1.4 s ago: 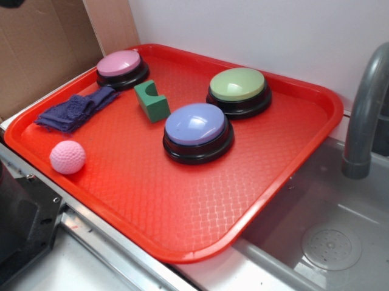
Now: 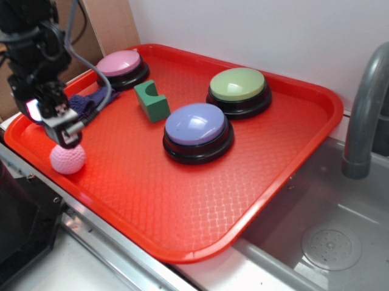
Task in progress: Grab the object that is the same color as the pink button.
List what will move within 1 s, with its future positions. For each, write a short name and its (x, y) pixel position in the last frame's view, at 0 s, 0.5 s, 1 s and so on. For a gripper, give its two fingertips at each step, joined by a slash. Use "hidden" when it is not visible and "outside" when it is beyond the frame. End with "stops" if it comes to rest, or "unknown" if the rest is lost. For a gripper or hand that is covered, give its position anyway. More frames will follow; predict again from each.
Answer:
robot's right gripper: (45, 119)/(72, 138) (61, 157)/(88, 173) (62, 160)/(83, 171)

